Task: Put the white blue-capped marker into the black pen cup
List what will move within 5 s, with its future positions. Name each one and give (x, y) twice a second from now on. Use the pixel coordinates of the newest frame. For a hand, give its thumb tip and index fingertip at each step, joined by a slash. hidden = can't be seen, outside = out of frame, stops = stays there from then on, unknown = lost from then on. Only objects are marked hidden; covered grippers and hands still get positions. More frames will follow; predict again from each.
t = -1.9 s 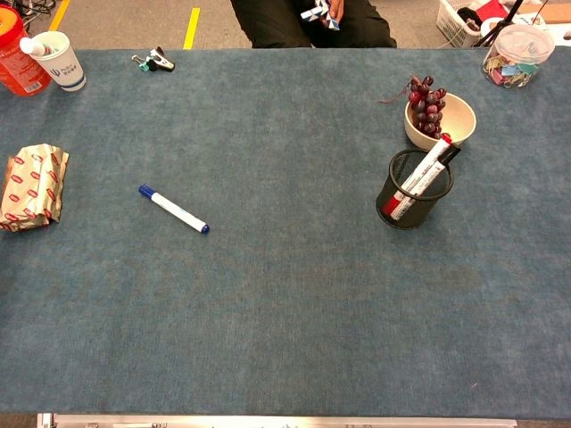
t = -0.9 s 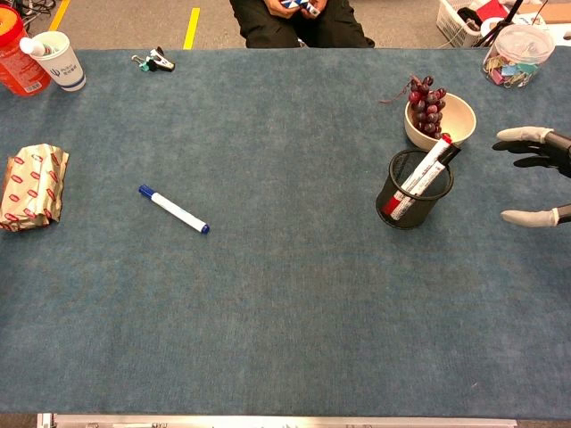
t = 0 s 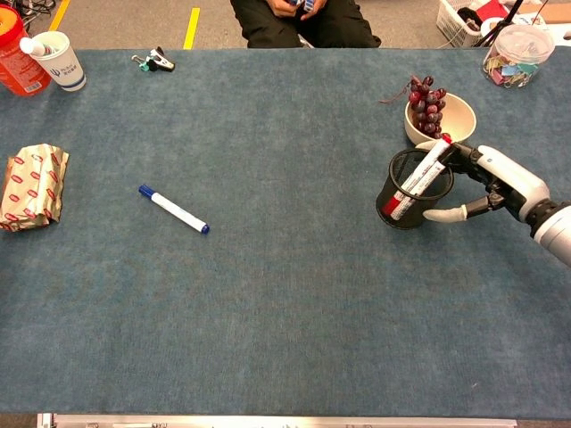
black mesh pen cup: (413, 189) (406, 192) (400, 187) (410, 157) (450, 107) (516, 53) (530, 61) (531, 70) (539, 73) (551, 72) (558, 73)
left robot hand: outside outside outside outside outside (75, 193)/(104, 161) (134, 198)/(158, 180) (153, 205)/(175, 189) (174, 218)/(193, 204) (183, 225)/(199, 212) (187, 228)/(198, 217)
right robot hand: (425, 214)/(417, 147) (402, 217)/(393, 154) (394, 213)/(389, 150) (402, 182)/(402, 115) (440, 135)/(449, 59) (509, 84)/(526, 4) (523, 94)/(538, 12) (528, 99)/(541, 21) (538, 102)/(549, 24) (548, 101)/(561, 24) (556, 102)/(568, 26)

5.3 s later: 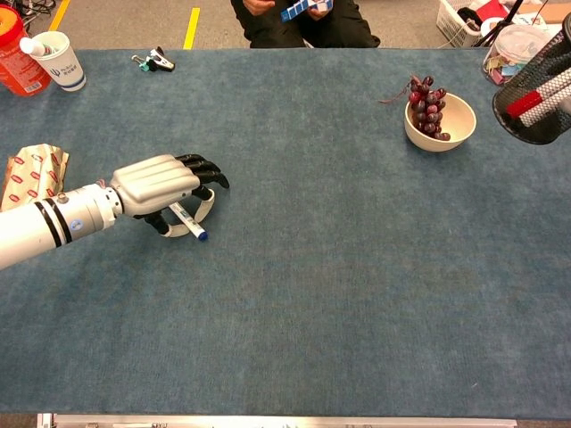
black mesh pen cup: (562, 74) (528, 80) (439, 103) (356, 129) (303, 140) (269, 146) (251, 150) (244, 150) (258, 150) (277, 162) (285, 178)
white blue-capped marker: (179, 211) (172, 176) (145, 118) (120, 62) (138, 45) (184, 57) (224, 72) (251, 102) (272, 142) (288, 159) (294, 177)
left robot hand: (188, 229)/(197, 220) (183, 190)/(189, 179) (157, 126)/(158, 107) (129, 62)/(124, 34) (144, 35)/(135, 3) (189, 40)/(176, 6) (231, 59)/(220, 21) (250, 77)/(253, 33) (231, 91)/(252, 28) (203, 95)/(225, 20) (198, 116)/(224, 41)
right robot hand: (559, 103)/(569, 27) (524, 109)/(536, 31) (430, 130)/(437, 50) (349, 156)/(348, 79) (297, 165)/(295, 93) (262, 170)/(264, 101) (243, 174)/(248, 106) (236, 173)/(242, 106) (250, 173)/(256, 109) (270, 186)/(273, 124) (279, 202)/(281, 141)

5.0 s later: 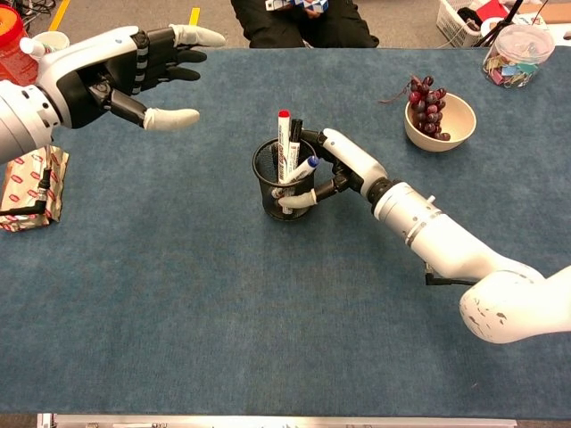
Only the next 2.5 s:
black mesh pen cup: (285, 178) (292, 187) stops
white blue-capped marker: (294, 177) (303, 187) (307, 188) stops
left robot hand: (198, 116)/(224, 41) (199, 124)/(227, 50) (203, 129)/(232, 56) (203, 131)/(232, 56) (175, 143)/(203, 70) (104, 150)/(122, 77)
right robot hand: (279, 202)/(281, 141) (290, 212)/(289, 150) (300, 216)/(295, 147) (313, 213)/(302, 131) (378, 195)/(360, 103) (491, 149)/(470, 88)

